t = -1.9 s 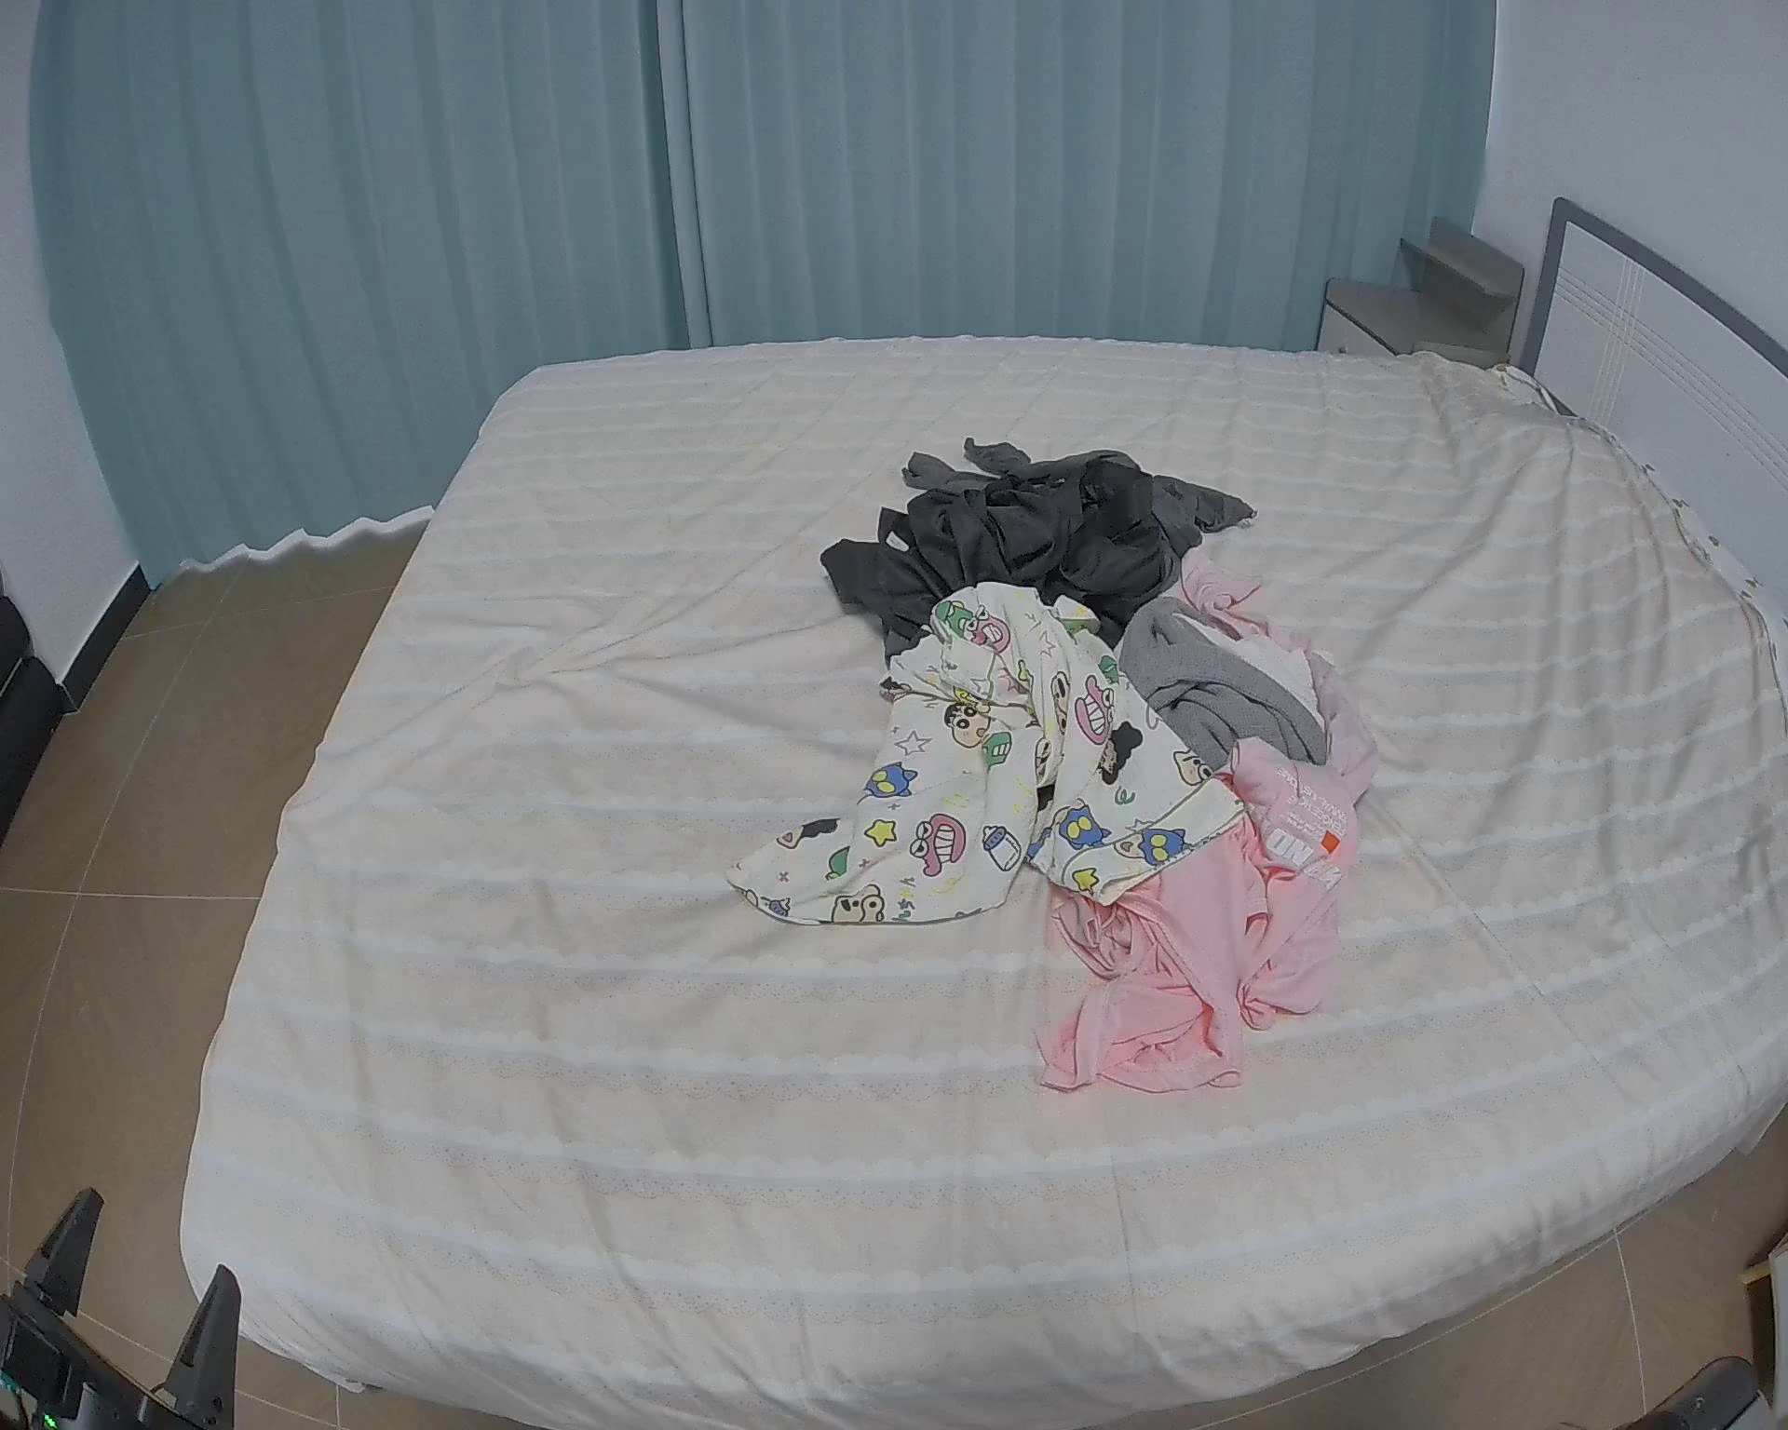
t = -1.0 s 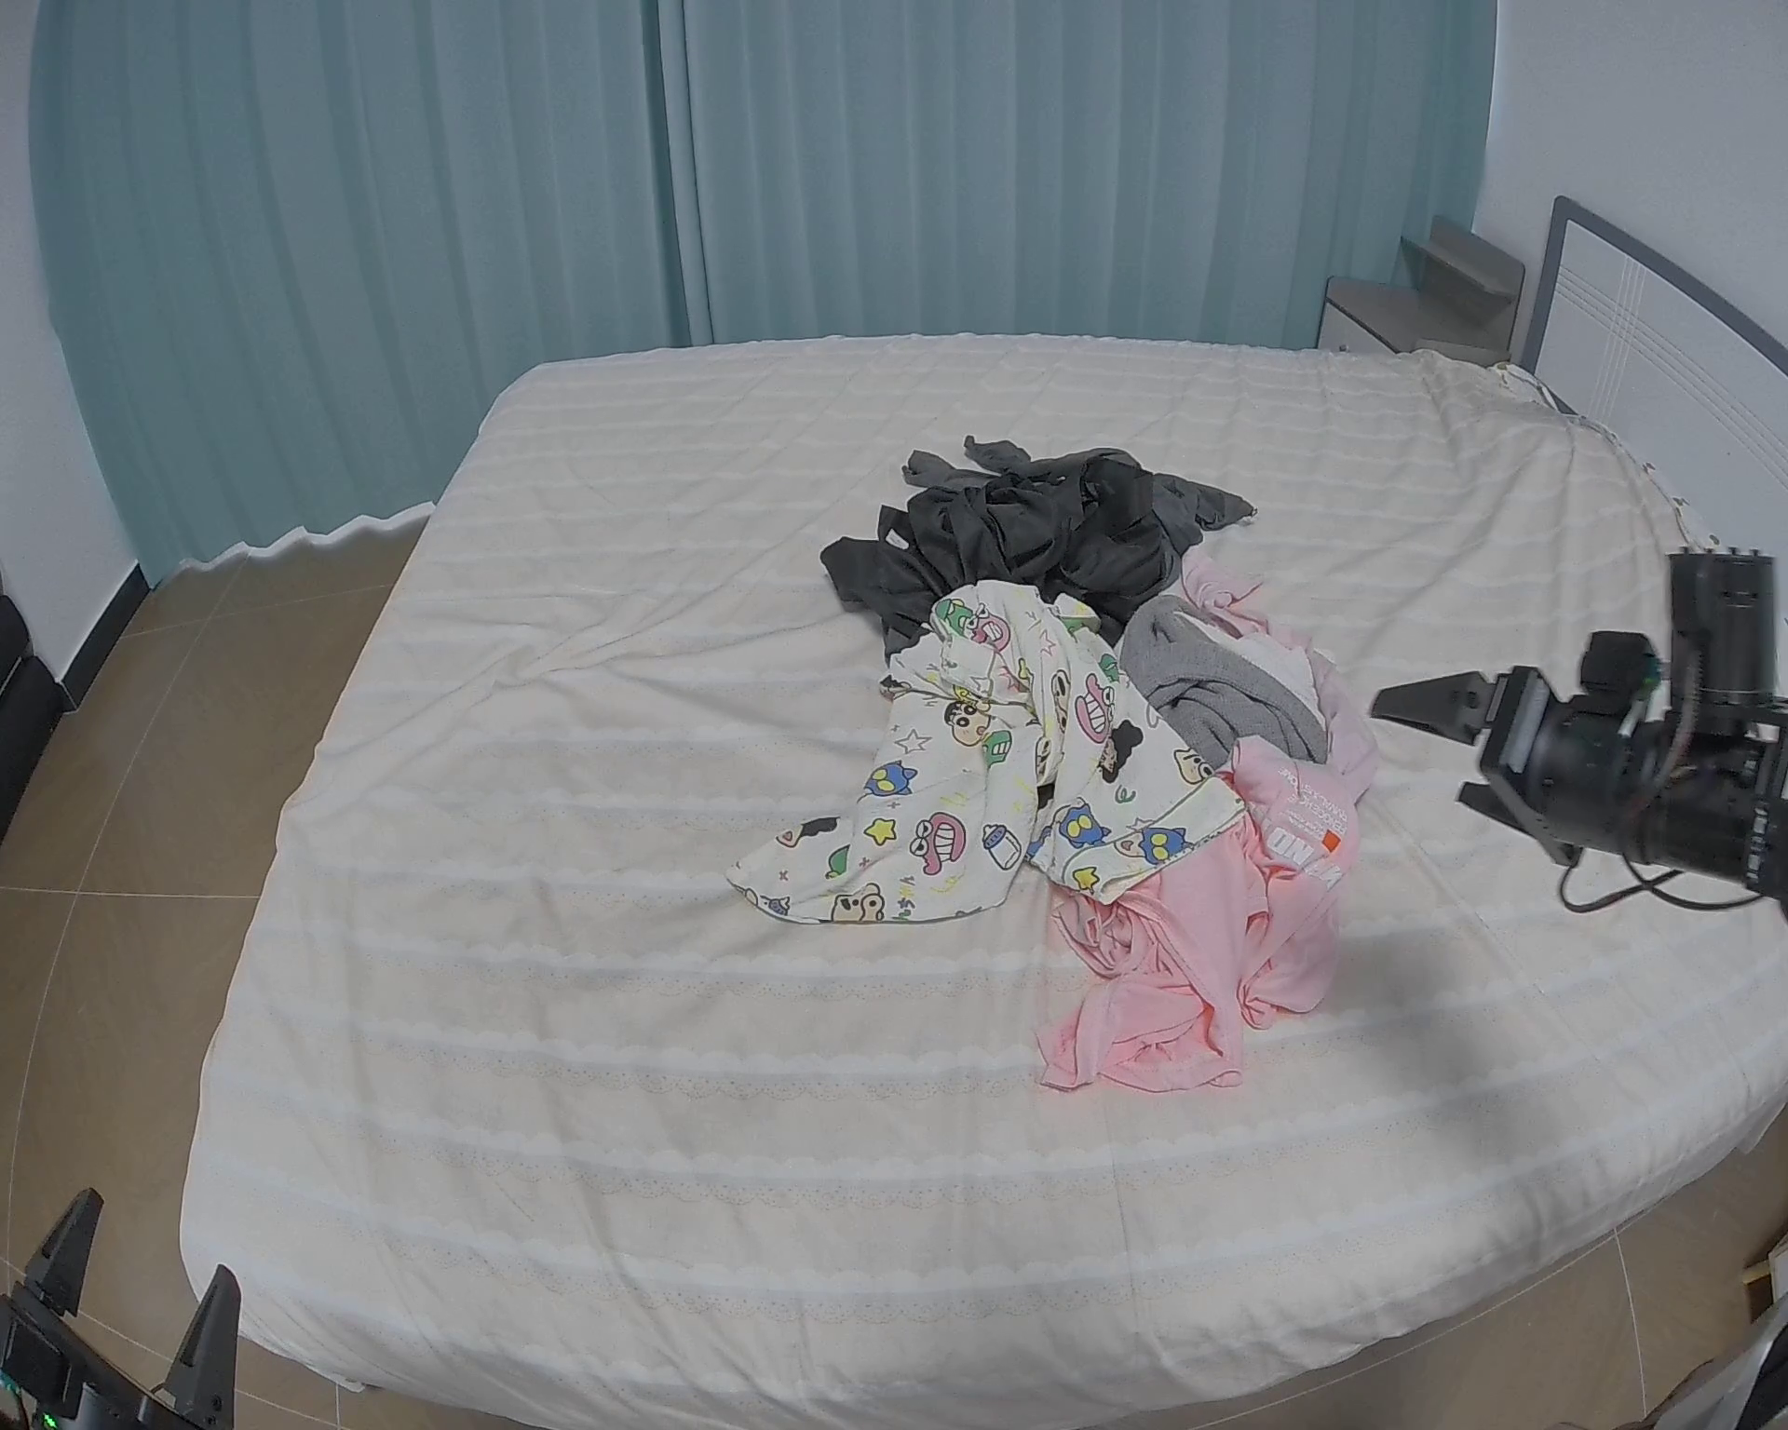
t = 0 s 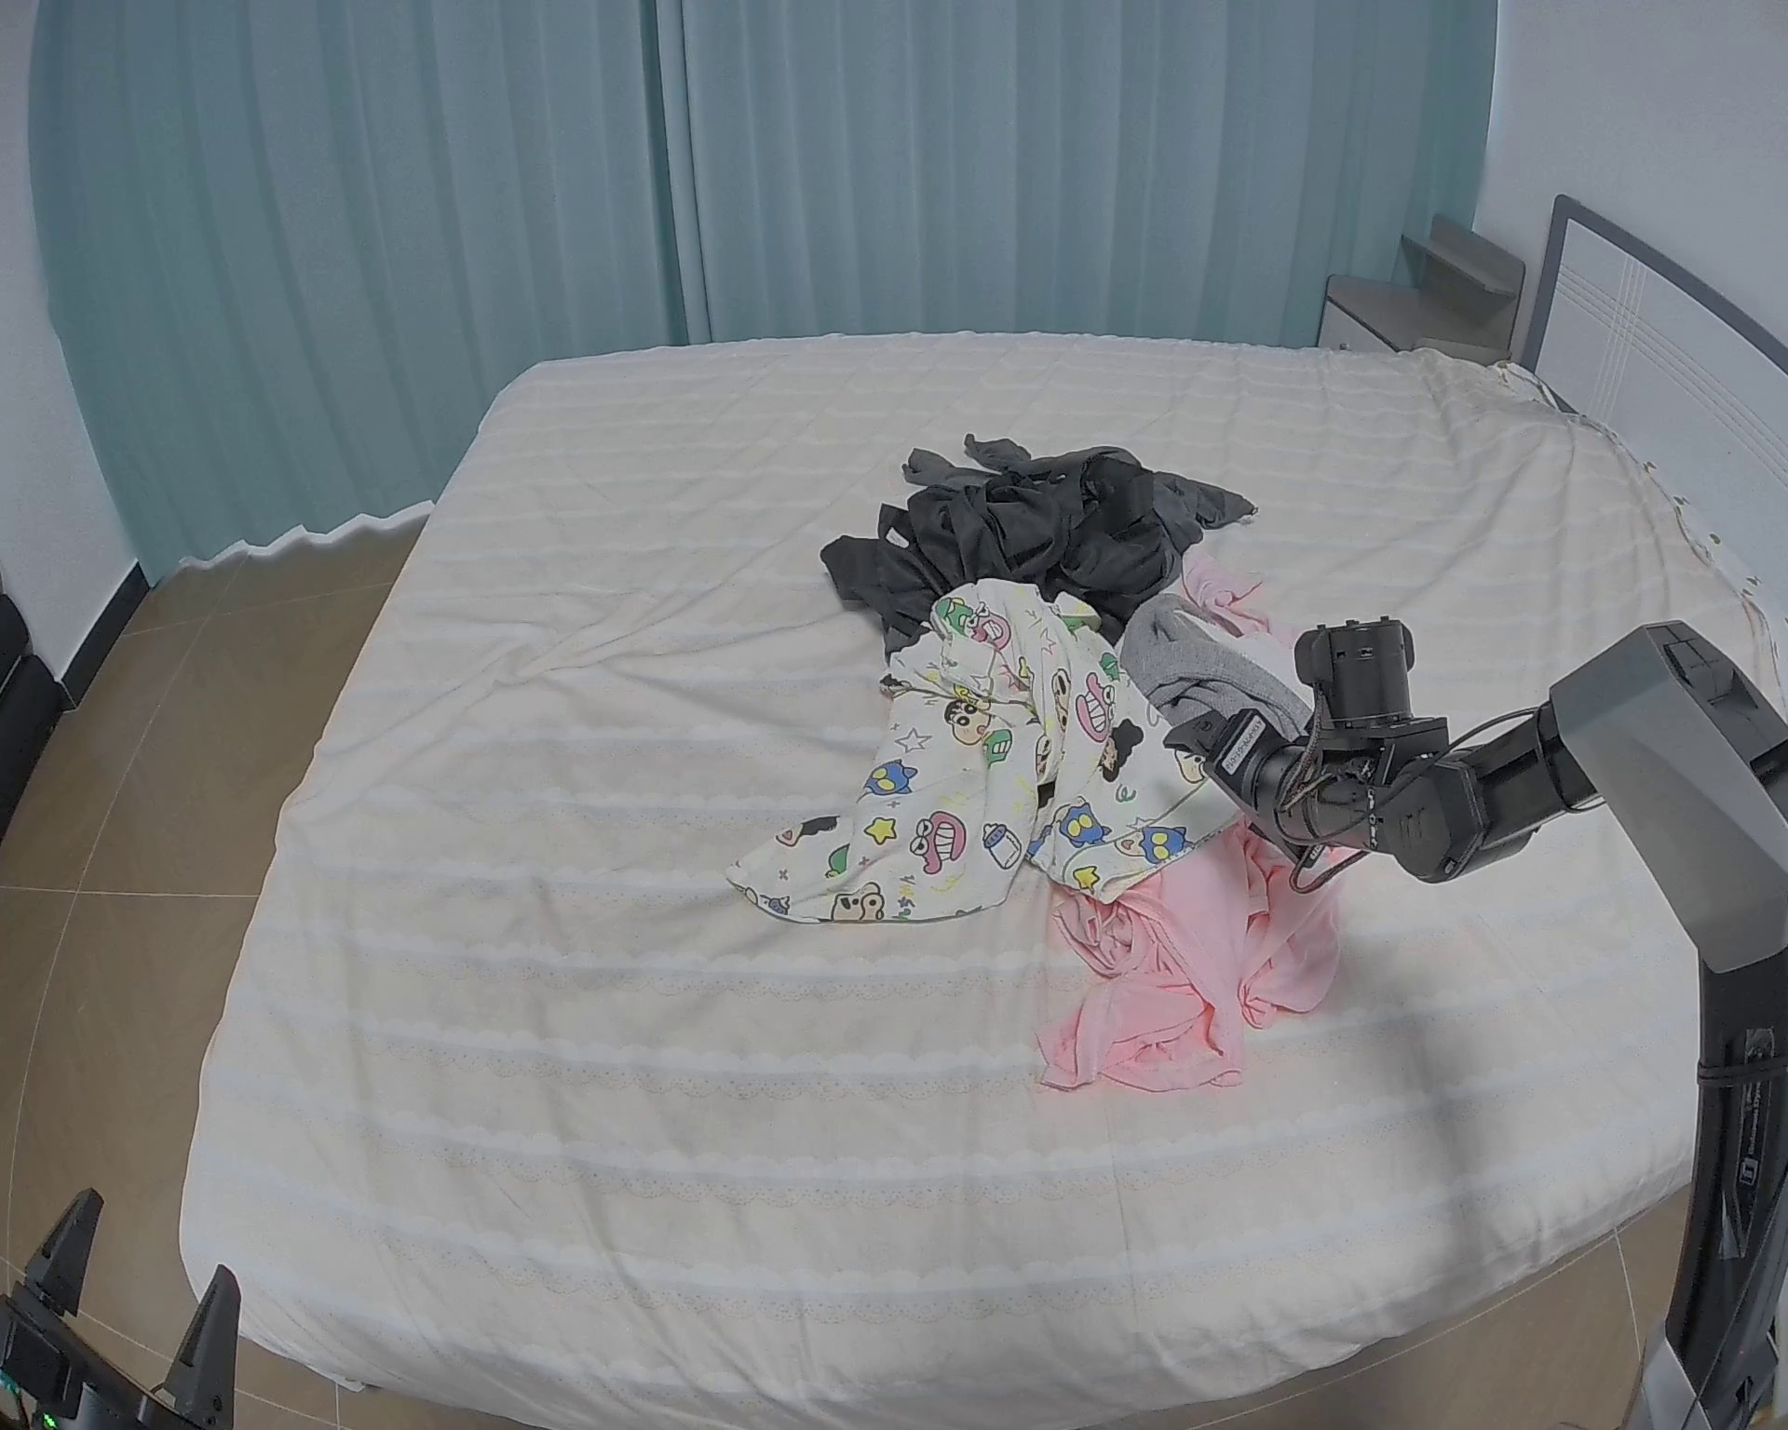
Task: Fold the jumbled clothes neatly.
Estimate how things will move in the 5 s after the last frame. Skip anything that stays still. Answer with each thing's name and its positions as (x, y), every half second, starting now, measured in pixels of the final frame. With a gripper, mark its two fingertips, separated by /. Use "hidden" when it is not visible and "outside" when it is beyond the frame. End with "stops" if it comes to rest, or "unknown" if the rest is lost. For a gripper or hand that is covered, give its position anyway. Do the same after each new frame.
white cartoon-print pajama shirt: (1000, 771) (1000, 771) (1000, 771) (1002, 771) (1014, 778) (1057, 767) (1113, 732) (1090, 676) (1072, 642) (1072, 648) (1085, 654)
robot's left gripper: (94, 1203)/(218, 1278) (94, 1203)/(218, 1278) (94, 1203)/(218, 1278) (94, 1203)/(218, 1278) (94, 1203)/(219, 1279) (97, 1199)/(233, 1292) outside/(83, 1235) (335, 1071)/(432, 1257) (622, 1015)/(719, 1143) (805, 956)/(918, 1035) (841, 959)/(957, 1024)
robot's right gripper: (1171, 732)/(1250, 812) (1160, 720)/(1239, 797) (1154, 745)/(1189, 776) (1180, 787)/(1184, 790) (1213, 801)/(1218, 805) (1284, 659)/(1288, 664) (1292, 449)/(1295, 456) (1198, 280)/(1202, 290) (1098, 180)/(1103, 191) (1088, 102)/(1092, 117) (1120, 66)/(1123, 82)

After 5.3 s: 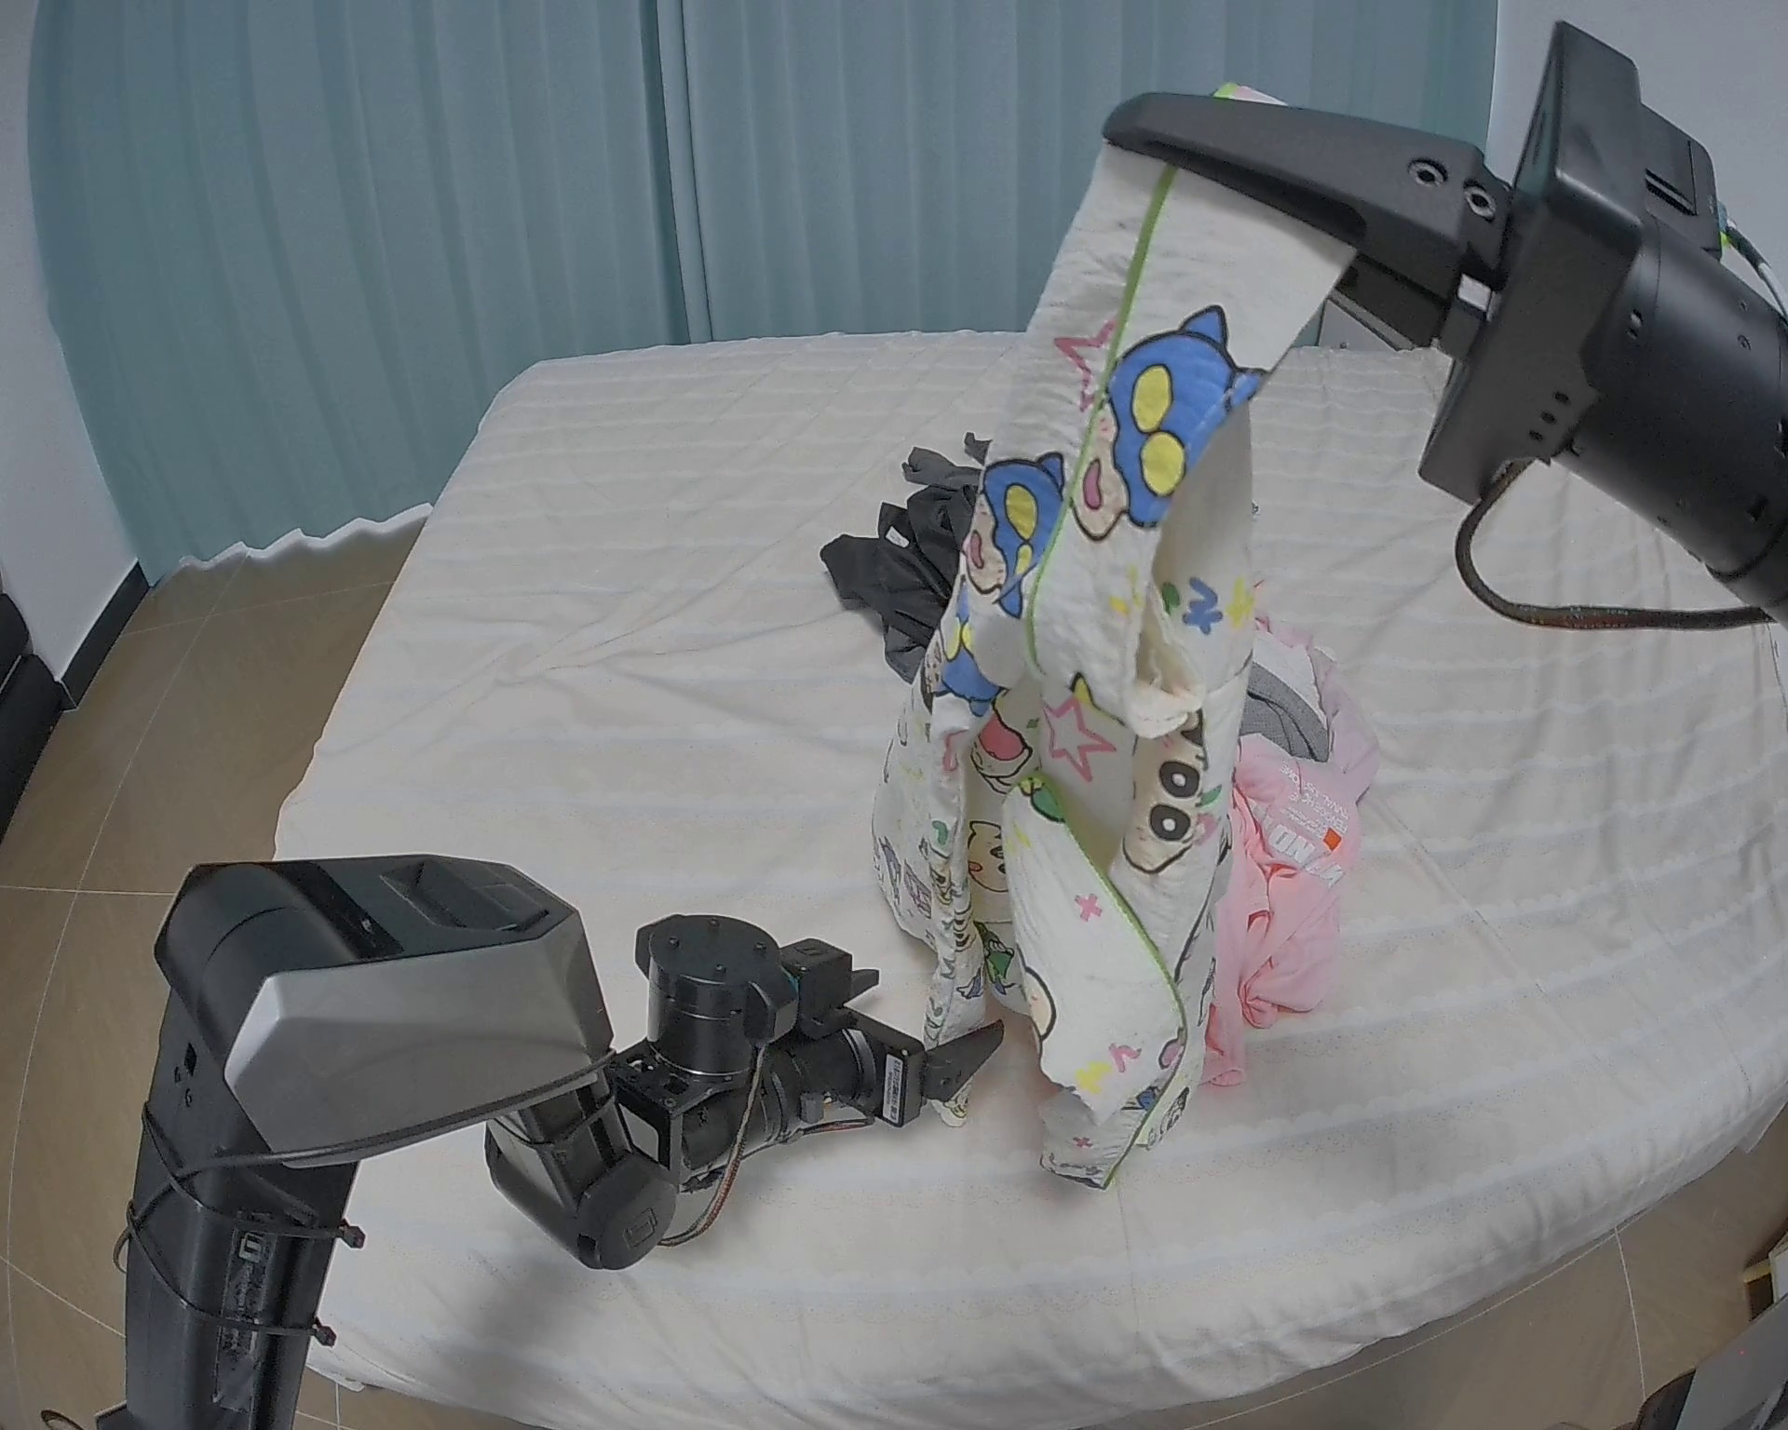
white cartoon-print pajama shirt: (1095, 651) (1140, 723) (1174, 837) (1130, 813) (956, 592) (899, 568) (894, 621) (903, 645) (900, 667) (877, 713) (888, 701)
robot's left gripper: (876, 971)/(991, 1017) (917, 988)/(922, 989) (783, 849)/(789, 850) (553, 518)/(559, 516) (310, 179)/(315, 174) (191, 187)/(197, 182) (166, 209)/(171, 204) (177, 260)/(182, 255) (169, 311)/(174, 307) stops
robot's right gripper: (1143, 69)/(1145, 84) (1290, 216)/(1292, 227) (1451, 400)/(1453, 408) (1548, 367)/(1551, 374) (1628, 162)/(1630, 170) (1629, 144)/(1629, 153) (1627, 190)/(1627, 198) stops

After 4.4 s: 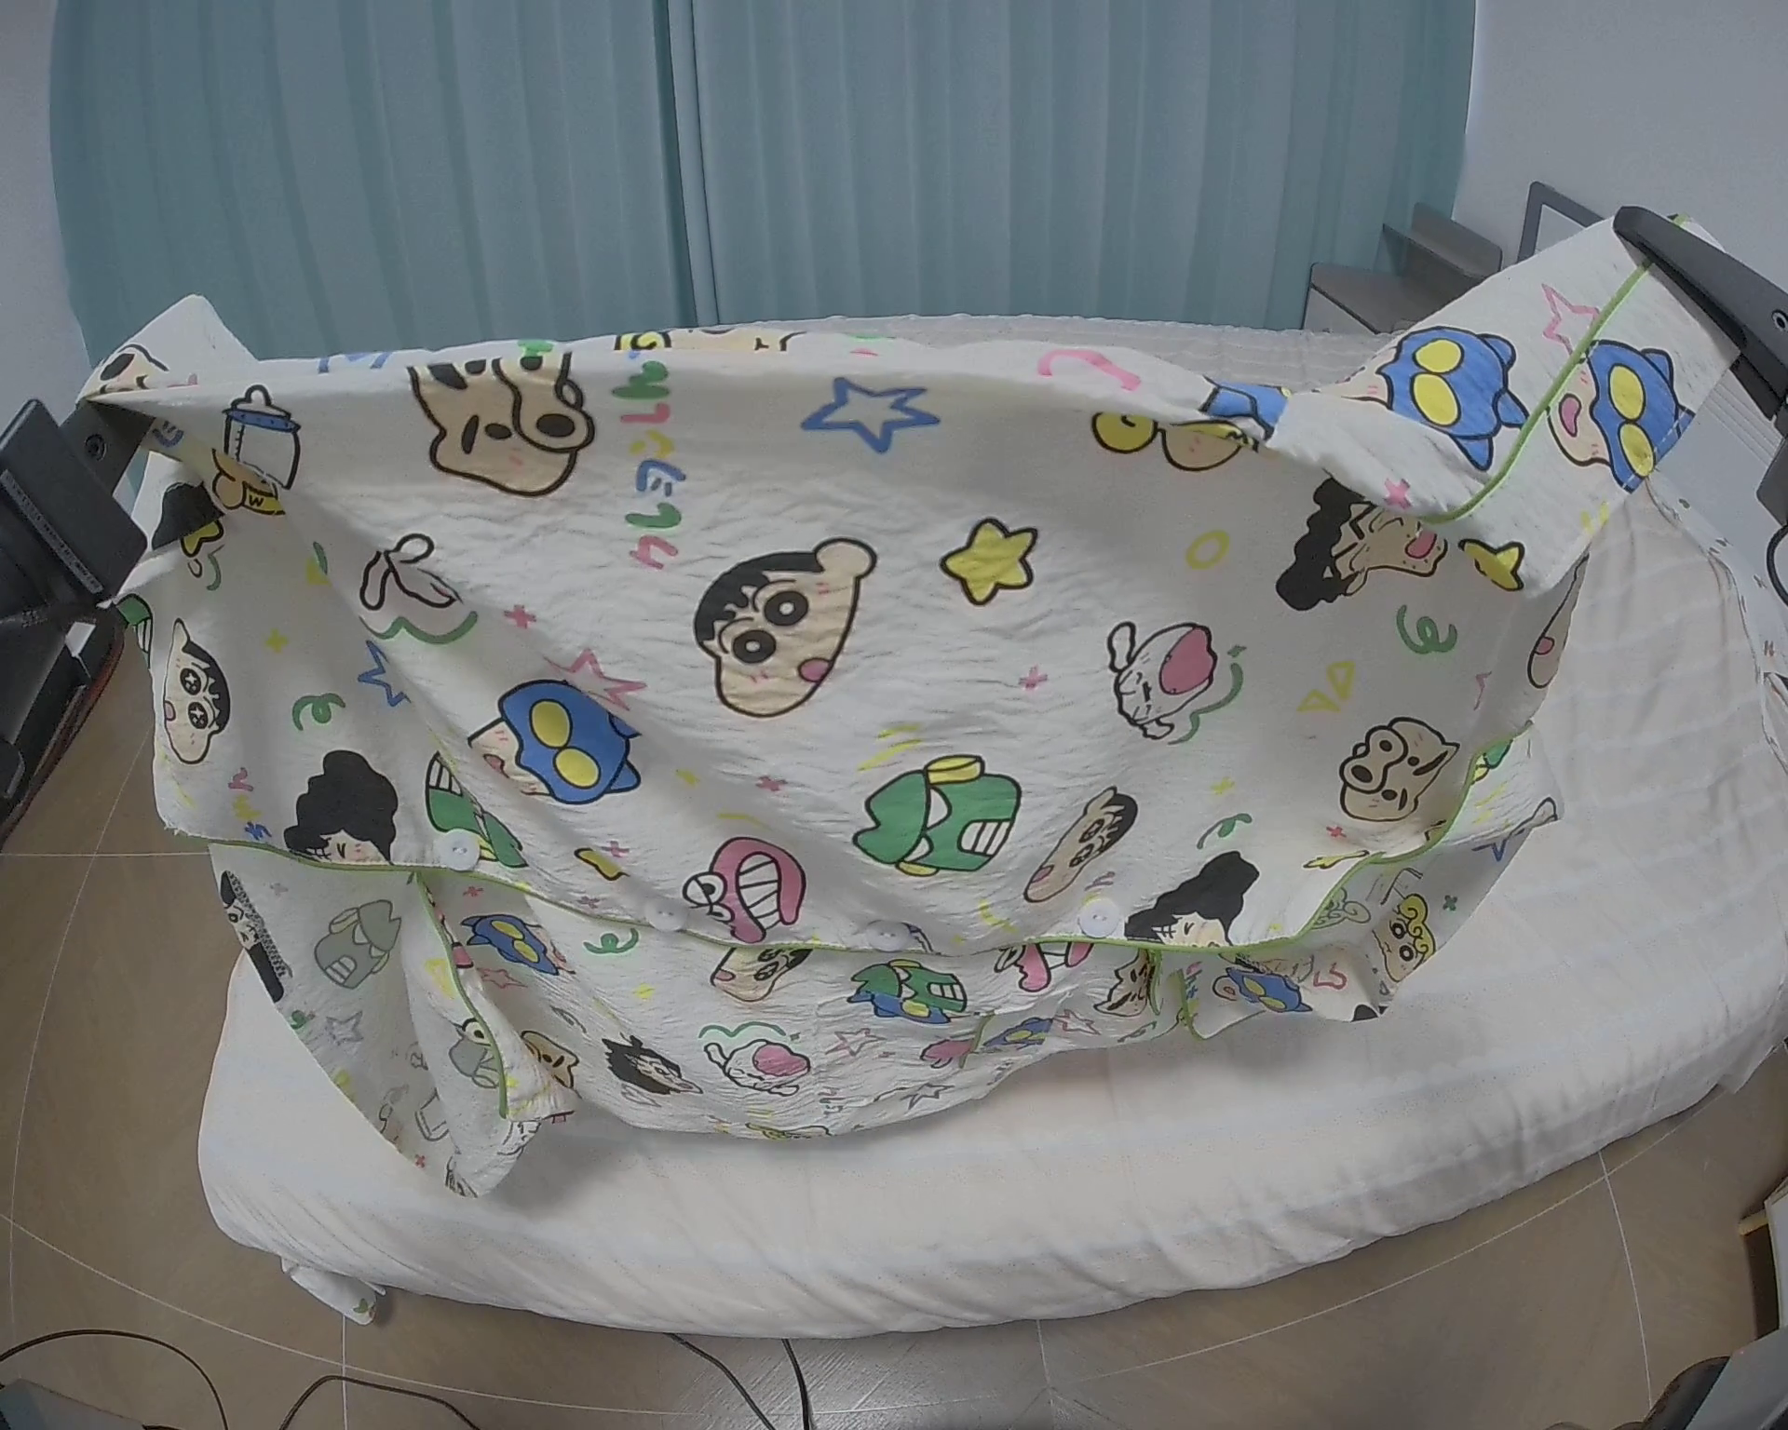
white cartoon-print pajama shirt: (875, 715) (886, 703) (898, 692) (905, 681) (918, 677) (930, 684) (936, 693) (939, 687) (967, 703) (990, 736) (1007, 796)
robot's left gripper: (169, 317)/(174, 313) (180, 317)/(184, 313) (187, 322)/(192, 318) (186, 318)/(191, 314) (207, 323)/(212, 320) (226, 332)/(231, 328) (239, 340)/(244, 337) (241, 347)/(247, 344) (254, 385)/(259, 382) (264, 443)/(270, 442) (249, 495)/(254, 493)
robot's right gripper: (1630, 196)/(1630, 204) (1634, 195)/(1634, 203) (1636, 204)/(1637, 212) (1647, 194)/(1647, 202) (1658, 179)/(1658, 187) (1657, 176)/(1657, 184) (1646, 174)/(1646, 181) (1637, 162)/(1637, 169) (1641, 167)/(1641, 176) (1689, 158)/(1689, 166) (1704, 156)/(1704, 164)

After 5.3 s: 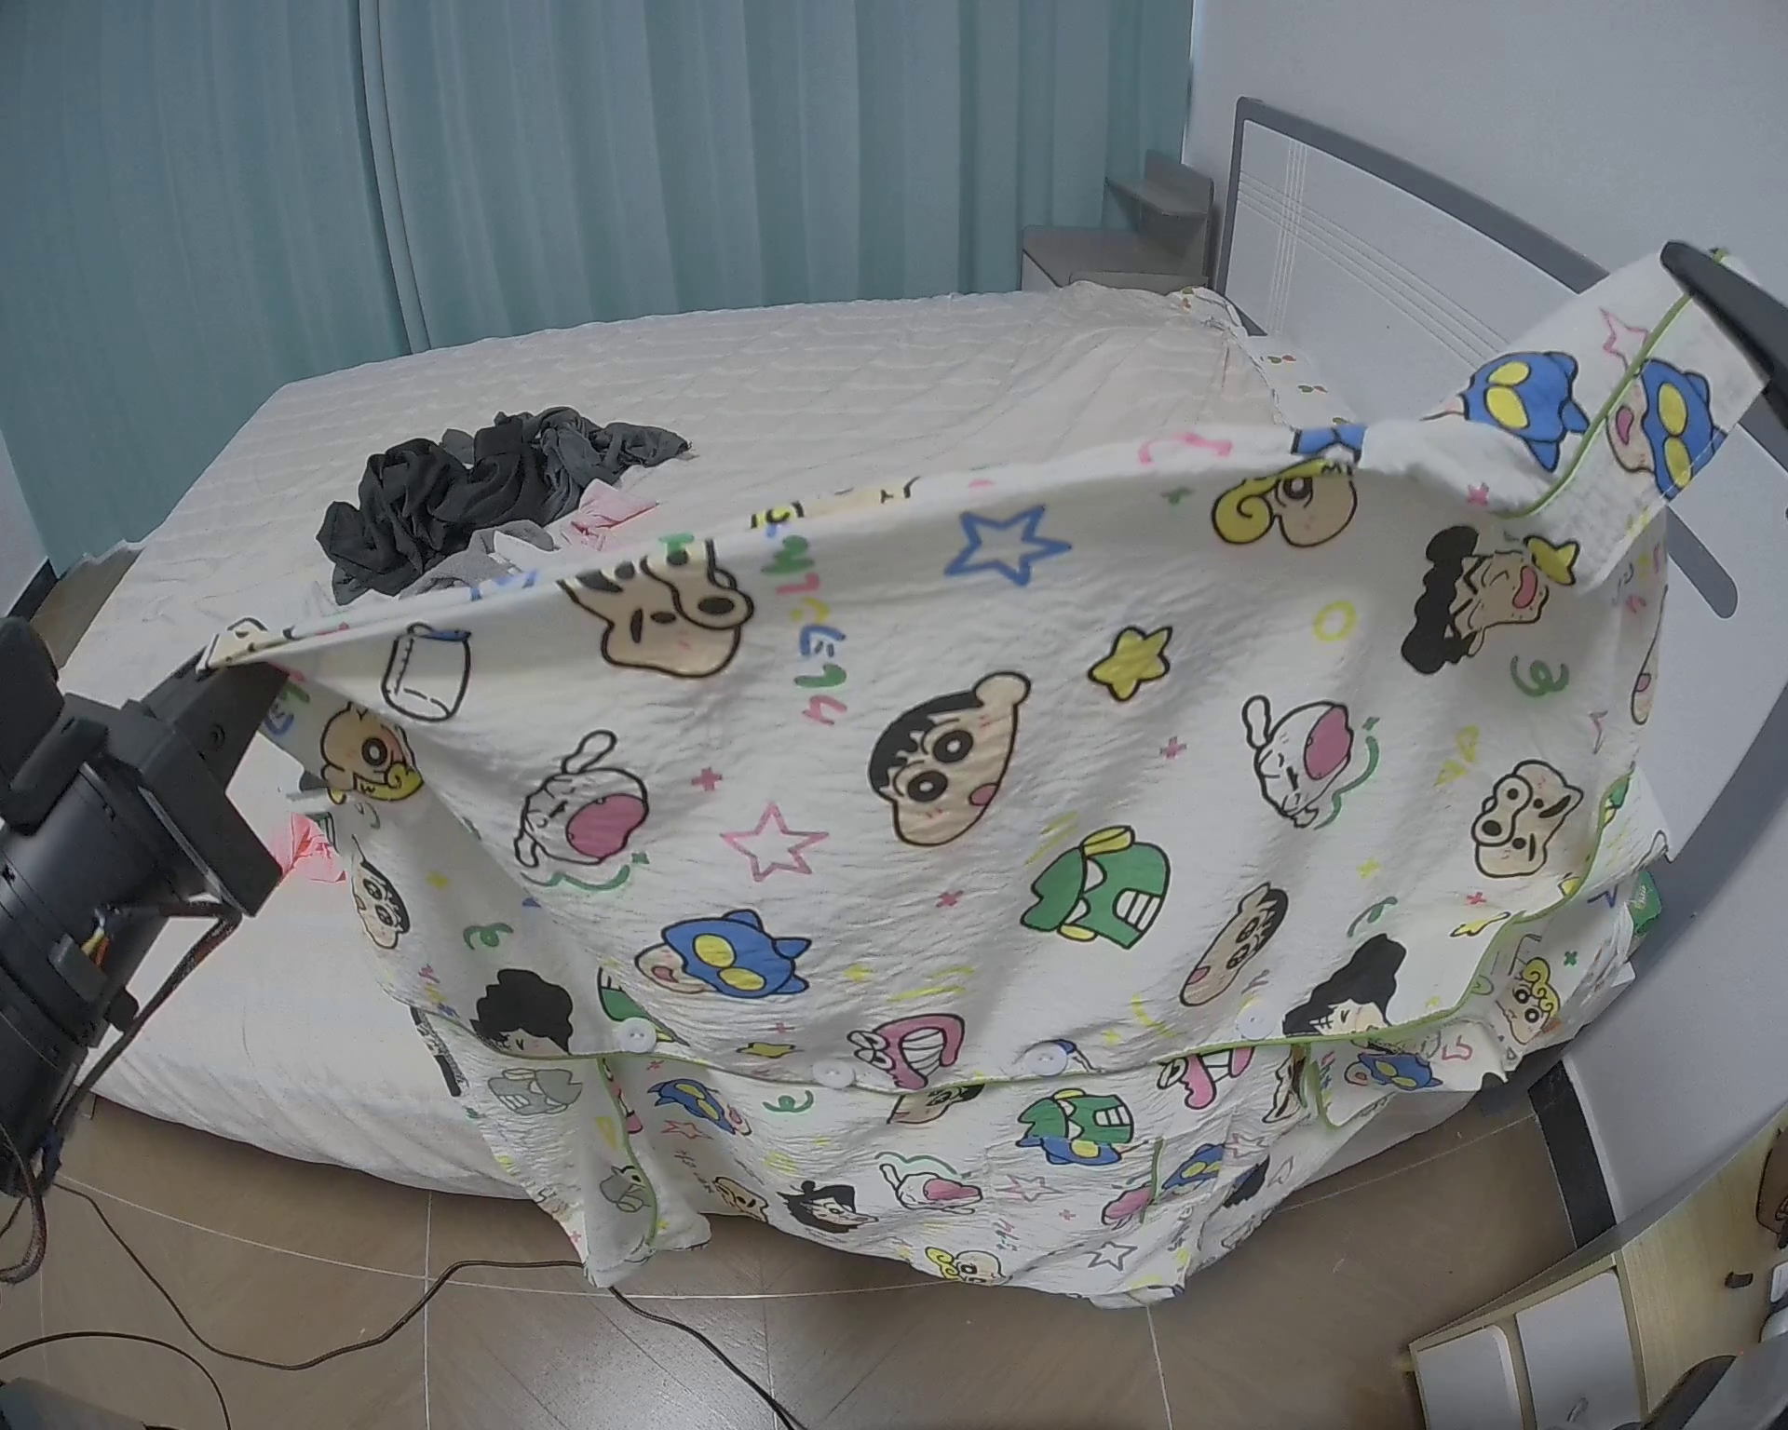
white cartoon-print pajama shirt: (1017, 832) (1021, 832) (1038, 839) (1043, 877) (1023, 930) (1003, 969) (995, 989) (986, 1005) stops
robot's left gripper: (282, 614)/(288, 614) (392, 670)/(398, 669) (496, 587)/(502, 586) (568, 592)/(574, 591) (641, 616)/(647, 616) (676, 658)/(680, 657) (652, 712)/(724, 692) (567, 781)/(669, 744) (550, 746)/(653, 708) (590, 781)/(686, 711) (580, 659)/(685, 571)
robot's right gripper: (1664, 258)/(1664, 265) (1582, 276)/(1583, 283) (1484, 262)/(1486, 268) (1396, 269)/(1399, 274) (1323, 409)/(1326, 413) (1266, 518)/(1270, 521) (1210, 550)/(1255, 590) (1279, 525)/(1334, 613) (1325, 647)/(1379, 746) (1376, 753)/(1421, 853) (1425, 819)/(1460, 913)

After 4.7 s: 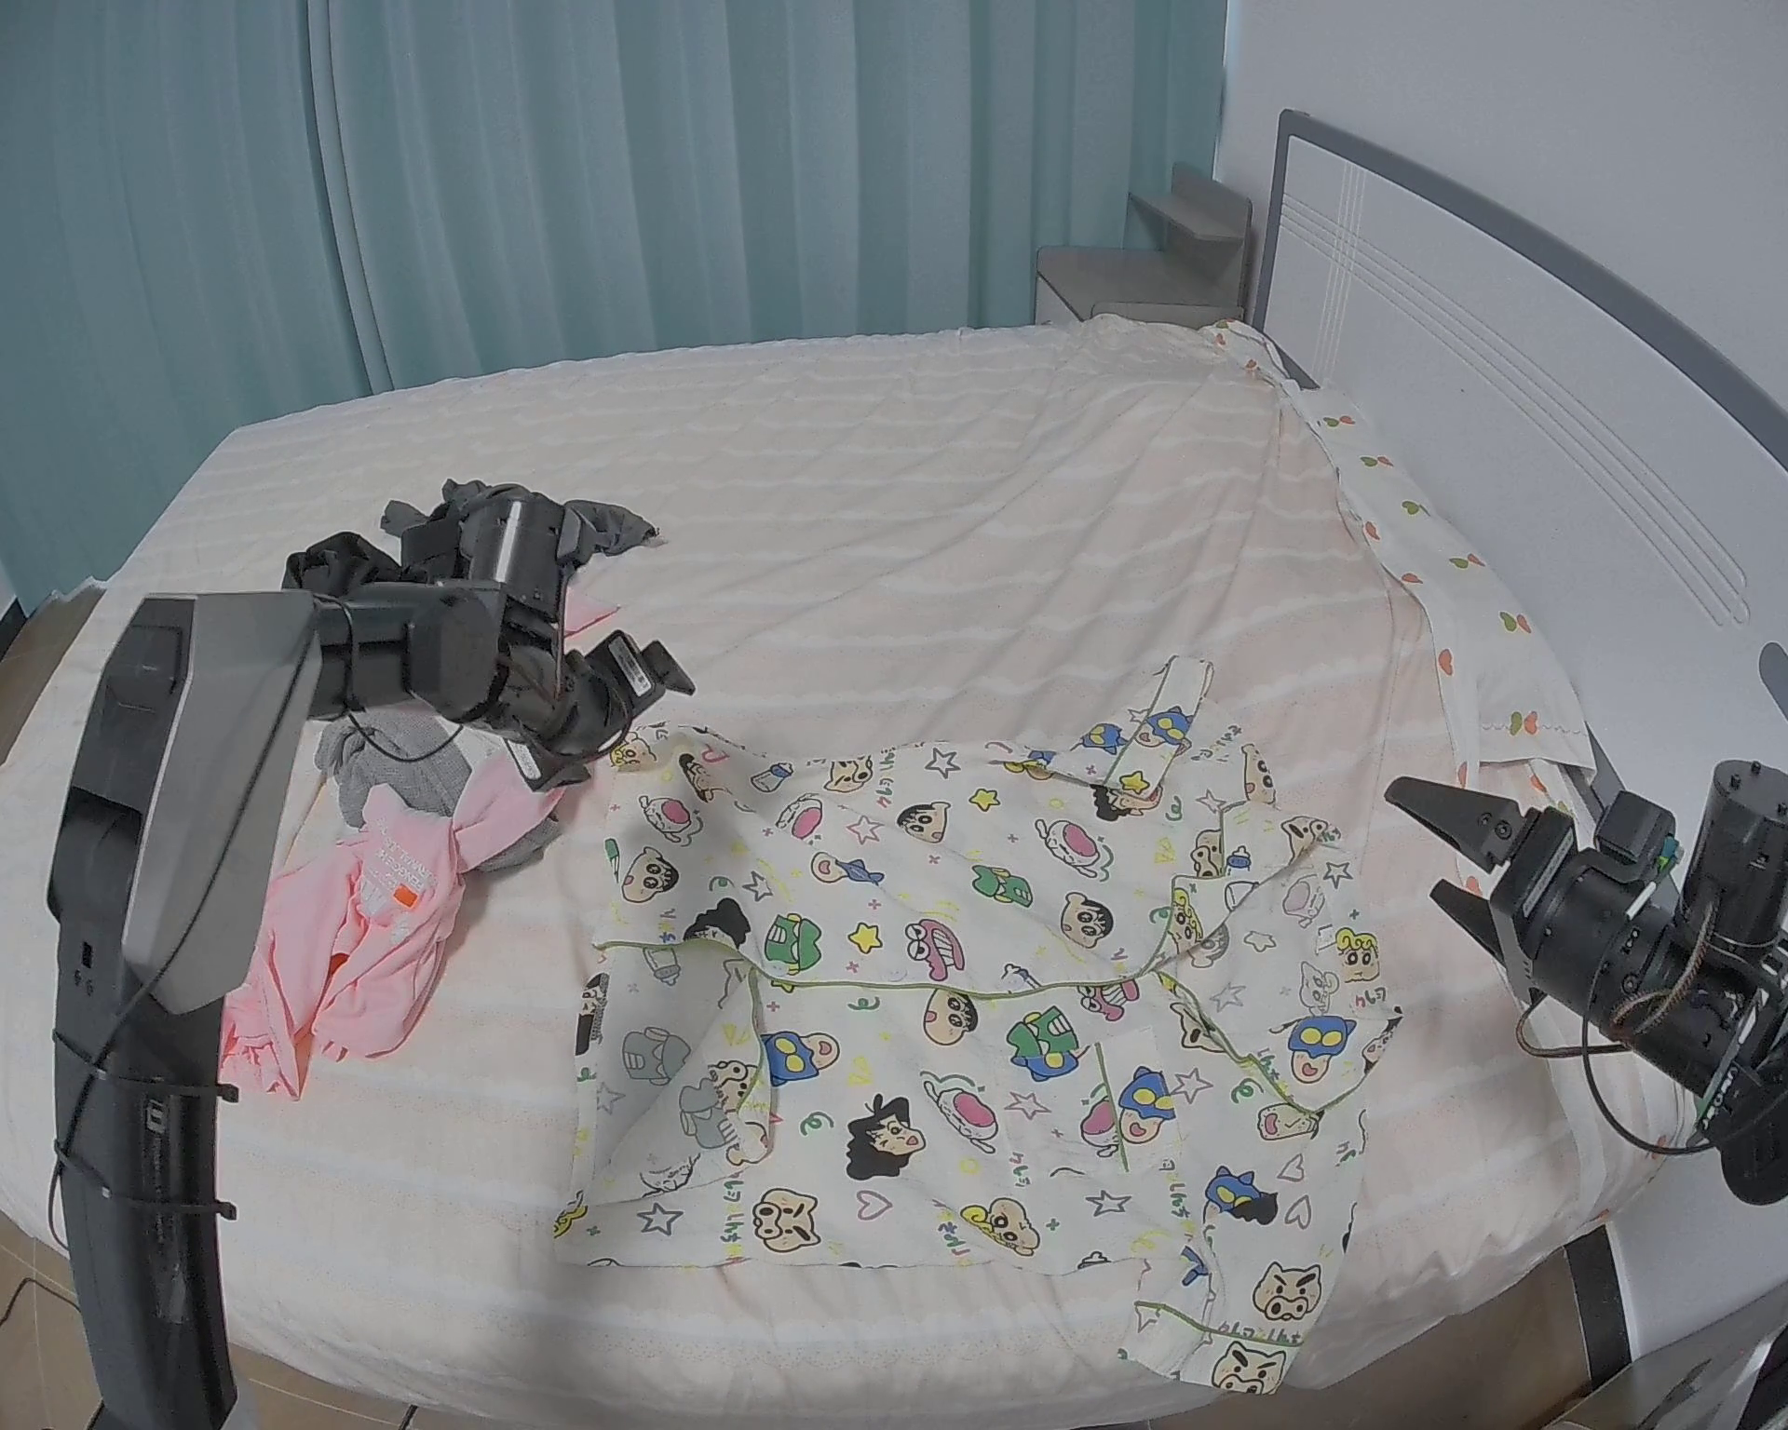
robot's left gripper: (581, 746)/(677, 662) (600, 729)/(715, 652) (672, 1081)/(824, 1075) (685, 1103)/(835, 1101) (713, 1089)/(856, 1082) (713, 1086)/(847, 1080) (753, 1088)/(760, 1088) (673, 1061)/(680, 1061) (601, 1017)/(607, 1016) (568, 948)/(573, 947) (559, 965)/(594, 957)
robot's right gripper: (1406, 782)/(1444, 880) (1428, 840)/(1461, 932) (1402, 949)/(1440, 1002) (1399, 977)/(1437, 1014) (1391, 987)/(1428, 1020) stops

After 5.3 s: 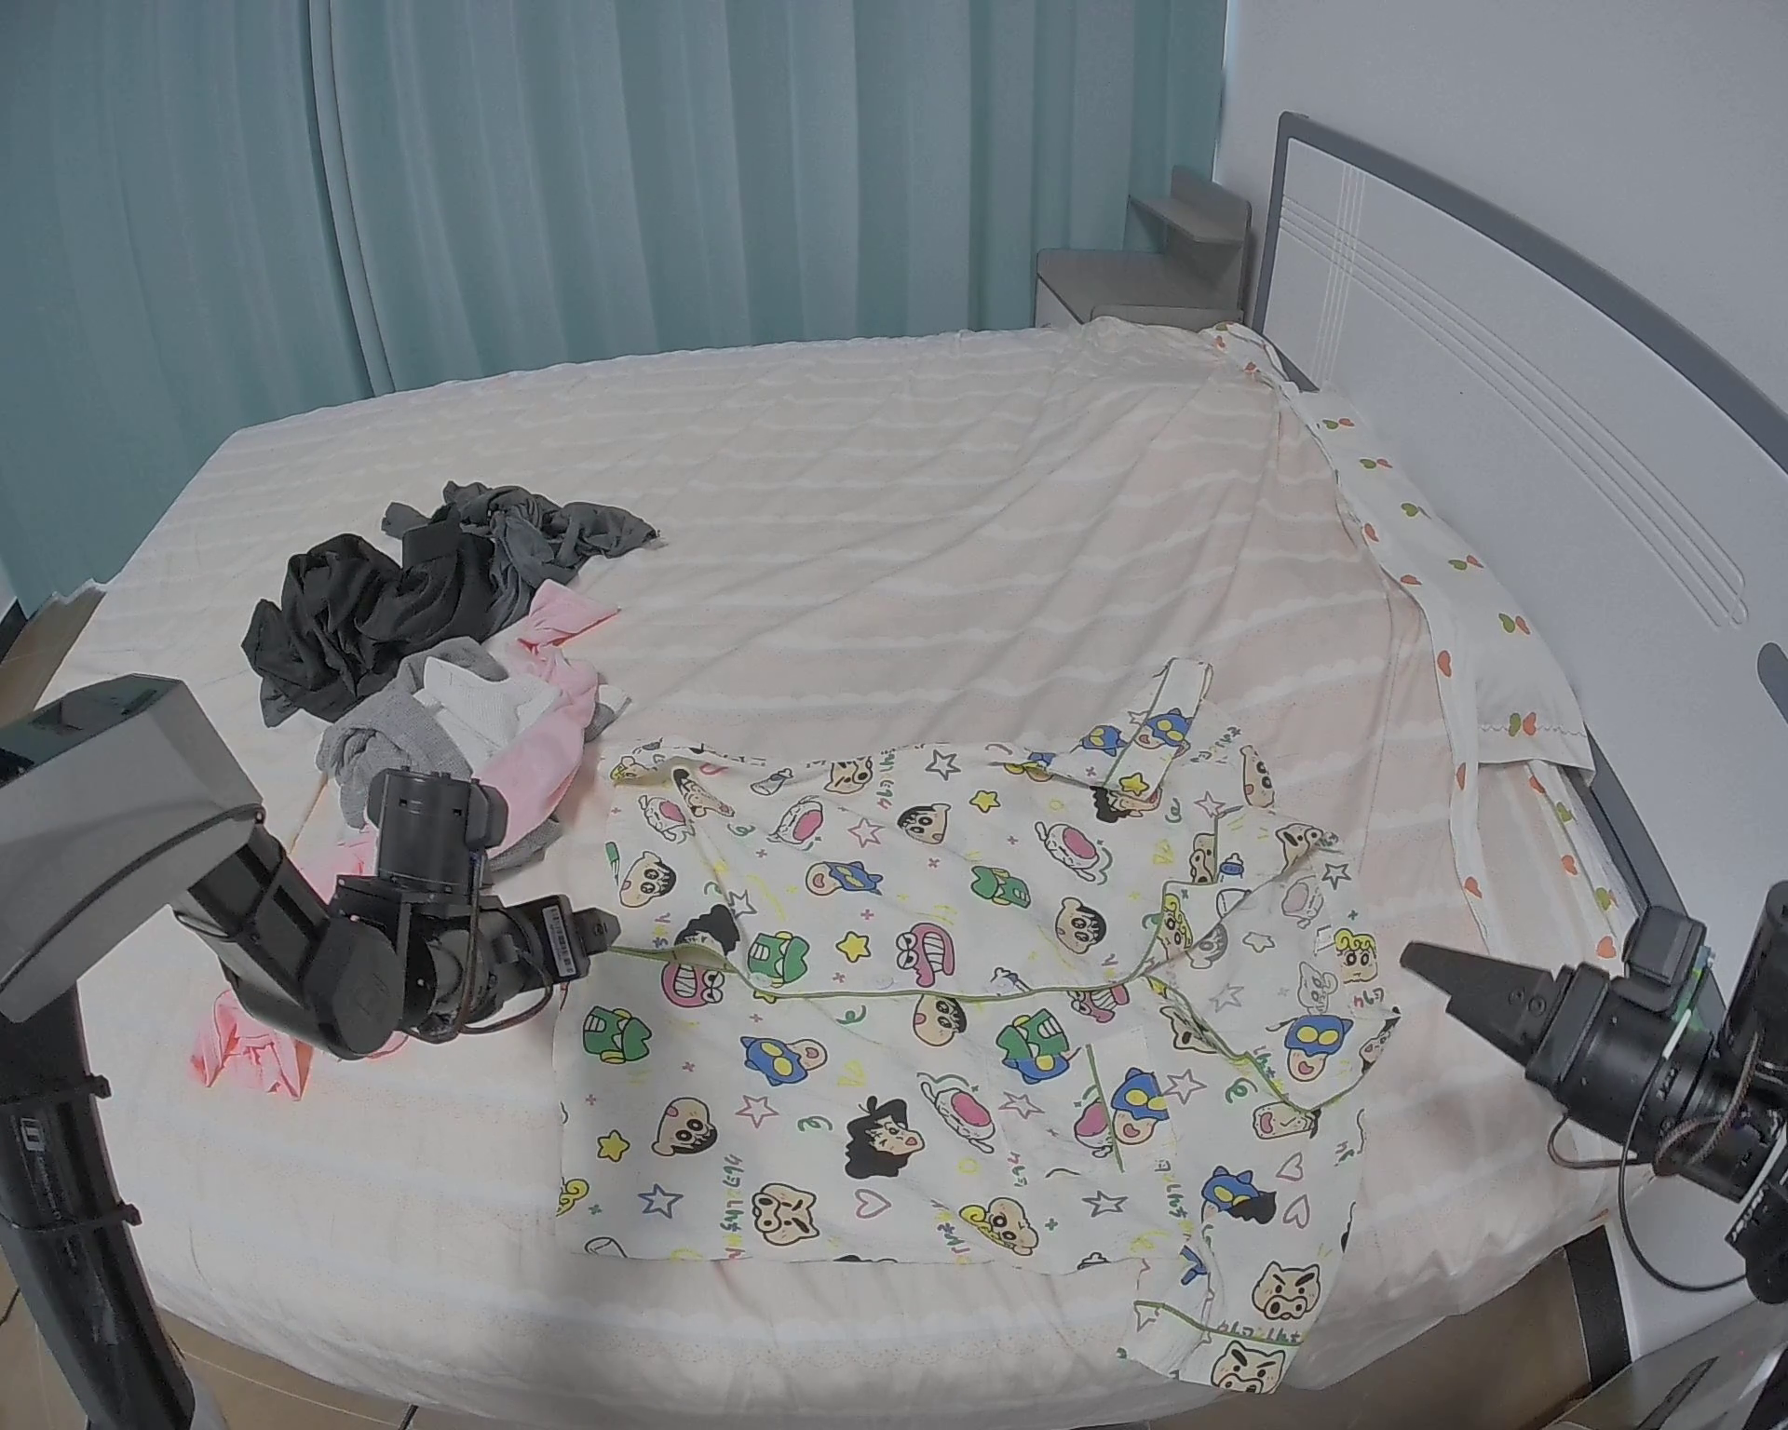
white cartoon-print pajama shirt: (978, 1008) (978, 1008) (978, 1008) (978, 1008) (978, 1008) (988, 1005) (1005, 998) (1007, 999) (1006, 1000) (1006, 1019) (1006, 1064)
robot's left gripper: (484, 949)/(601, 917) (454, 950)/(541, 853) (474, 1068)/(518, 934) (485, 1075)/(529, 941) (491, 1080)/(536, 946) (491, 1079)/(536, 946) (490, 1078)/(536, 944) (491, 1077)/(536, 943) (492, 1066)/(532, 924) (496, 1028)/(521, 876) (497, 1037)/(523, 887)
robot's right gripper: (1421, 910)/(1463, 967) (1393, 795)/(1458, 860) (1356, 819)/(1424, 873) (1318, 854)/(1389, 891) (1316, 897)/(1358, 917) (1379, 865)/(1383, 867) (1421, 838)/(1424, 840) (1405, 816)/(1461, 853) (1335, 735)/(1405, 795) (1219, 686)/(1283, 769) (1193, 721)/(1259, 804)

